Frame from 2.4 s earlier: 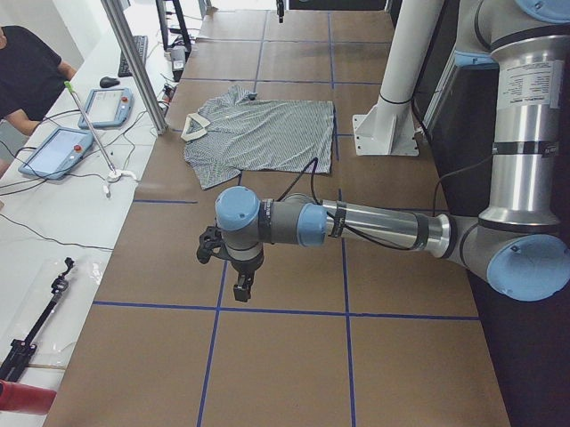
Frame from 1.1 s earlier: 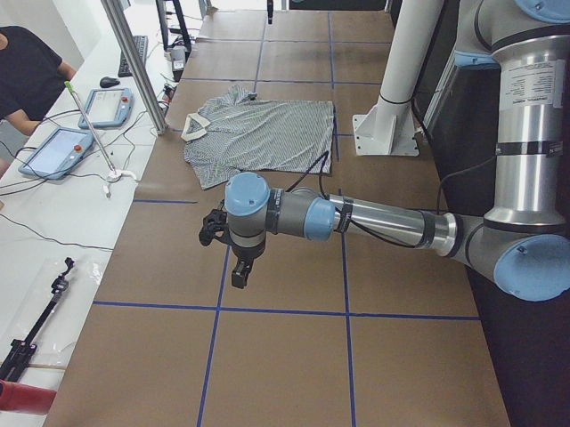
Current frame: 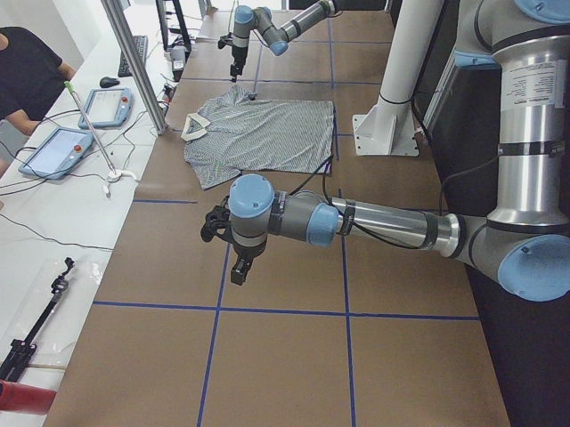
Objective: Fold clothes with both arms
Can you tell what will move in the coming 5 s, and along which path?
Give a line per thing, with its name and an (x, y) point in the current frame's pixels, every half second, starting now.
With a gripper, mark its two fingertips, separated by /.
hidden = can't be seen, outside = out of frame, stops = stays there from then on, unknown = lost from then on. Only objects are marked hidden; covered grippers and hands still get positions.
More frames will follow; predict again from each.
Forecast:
robot's left gripper: (241, 279)/(255, 250) (241, 277)/(255, 248) (242, 275)/(256, 246) (243, 273)/(256, 244) (243, 273)/(256, 244) (242, 272)/(256, 243) (241, 271)/(256, 242) (239, 263)/(255, 236) (242, 228)/(255, 203) (225, 193)/(233, 170) (214, 187)/(220, 167)
robot's right gripper: (237, 84)/(242, 77) (231, 87)/(237, 81) (233, 90)/(238, 84) (236, 91)/(239, 87) (235, 89)/(235, 89) (238, 103)/(238, 103) (234, 114)/(234, 113) (228, 115)/(228, 115) (224, 110)/(229, 106) (239, 84)/(247, 80) (256, 71)/(264, 68)

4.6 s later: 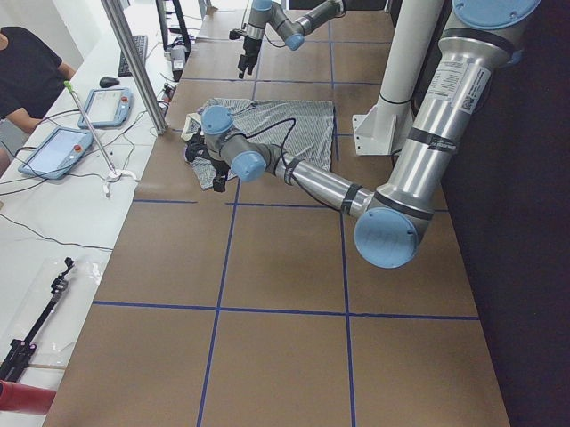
robot's left gripper: (222, 190)/(230, 168) (213, 186)/(219, 167) (204, 185)/(208, 168) (201, 189)/(205, 176) (203, 189)/(206, 180) (205, 189)/(207, 181) (205, 190)/(207, 183) (205, 190)/(207, 184) (206, 175)/(206, 175) (217, 156)/(217, 156) (217, 152)/(217, 151)
robot's right gripper: (243, 81)/(251, 77) (258, 69)/(265, 66) stops

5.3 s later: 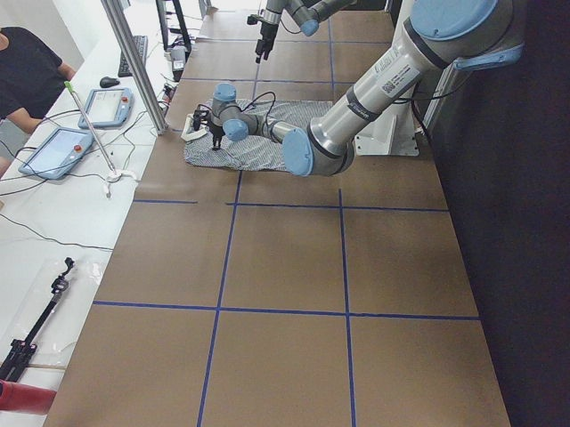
robot's left gripper: (216, 151)/(216, 150) (215, 150)/(215, 150) (217, 147)/(217, 143) (229, 145)/(230, 133) (249, 144)/(250, 130) (253, 145)/(252, 132) (254, 146)/(253, 133) (254, 145)/(253, 131) (259, 144)/(258, 127) (296, 152)/(293, 135) (324, 170)/(320, 156)
robot's right gripper: (258, 66)/(265, 63) (258, 66)/(265, 63) (257, 67)/(264, 65) (280, 83)/(287, 80) (315, 105)/(321, 100) (326, 109)/(332, 103) (327, 108)/(333, 102) (330, 107)/(331, 105) stops

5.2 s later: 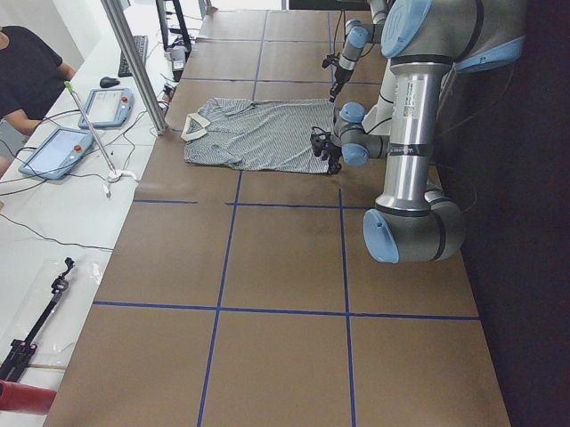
striped polo shirt: (262, 135) (262, 135) (268, 132) (272, 130) (259, 133) (248, 134) (244, 134) (240, 133) stops
robot's left gripper: (327, 174)/(323, 161) (328, 176)/(325, 168) (332, 163)/(332, 163) (348, 147)/(348, 146) (316, 135)/(316, 135) (258, 146)/(257, 146) (230, 153)/(230, 153) (216, 161)/(216, 161) (212, 161)/(212, 161) (212, 161)/(212, 158) (216, 164)/(215, 156)
robot's right gripper: (332, 103)/(332, 103) (332, 103)/(332, 103) (333, 100)/(333, 100) (337, 87)/(337, 87) (315, 87)/(315, 87) (273, 91)/(273, 91) (242, 88)/(242, 88) (227, 92)/(227, 92) (223, 95)/(224, 95) (222, 96)/(225, 95) (241, 93)/(245, 90)

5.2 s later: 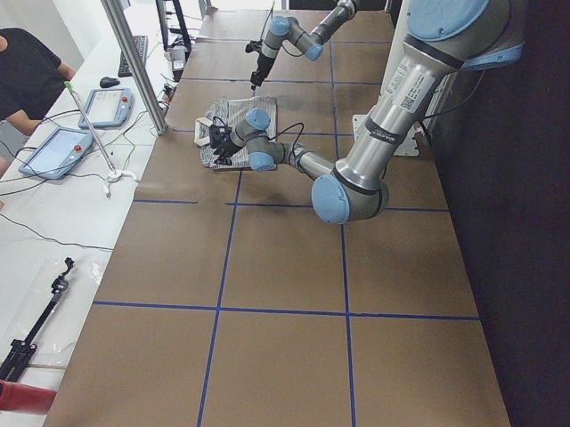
striped polo shirt: (238, 133) (238, 133) (238, 133) (238, 133) (238, 133) (259, 126) (285, 117) (304, 111) stops
robot's left gripper: (216, 163)/(216, 155) (217, 163)/(216, 155) (217, 164)/(216, 156) (217, 165)/(216, 157) (217, 165)/(216, 158) (217, 163)/(217, 155) (222, 152)/(221, 144) (247, 142)/(246, 133) (287, 141)/(283, 131) (305, 150)/(301, 141) (304, 153)/(300, 145)
robot's right gripper: (251, 92)/(256, 89) (266, 96)/(272, 93) (269, 101)/(275, 97) (271, 103)/(275, 100) (274, 100)/(274, 100) (301, 87)/(301, 87) (339, 83)/(339, 83) (351, 87)/(354, 84) (332, 82)/(339, 78) (309, 83)/(318, 79) (307, 86)/(315, 82)

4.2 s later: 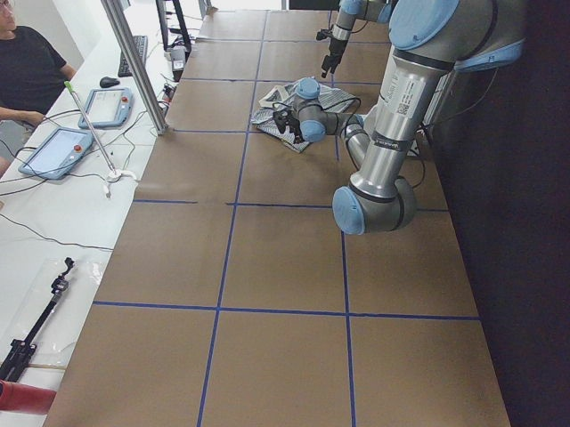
striped polo shirt: (304, 111) (304, 111) (303, 111) (301, 112) (300, 113) (293, 118) (275, 133) (270, 135) (265, 137) (260, 139) (260, 139)
robot's left gripper: (297, 144)/(293, 135) (306, 152)/(301, 144) (303, 153)/(299, 145) (302, 153)/(299, 148) (298, 151)/(298, 151) (270, 153)/(270, 153) (221, 156)/(221, 156) (201, 149)/(201, 148) (213, 152)/(213, 146) (218, 155)/(217, 149) (219, 156)/(218, 150)
robot's right gripper: (321, 80)/(329, 76) (307, 85)/(316, 81) (307, 86)/(315, 82) (307, 87)/(315, 83) (307, 87)/(315, 83) (306, 88)/(314, 84) (302, 87)/(311, 84) (301, 89)/(310, 86) (298, 105)/(305, 100) (299, 123)/(305, 114) (307, 131)/(308, 118)

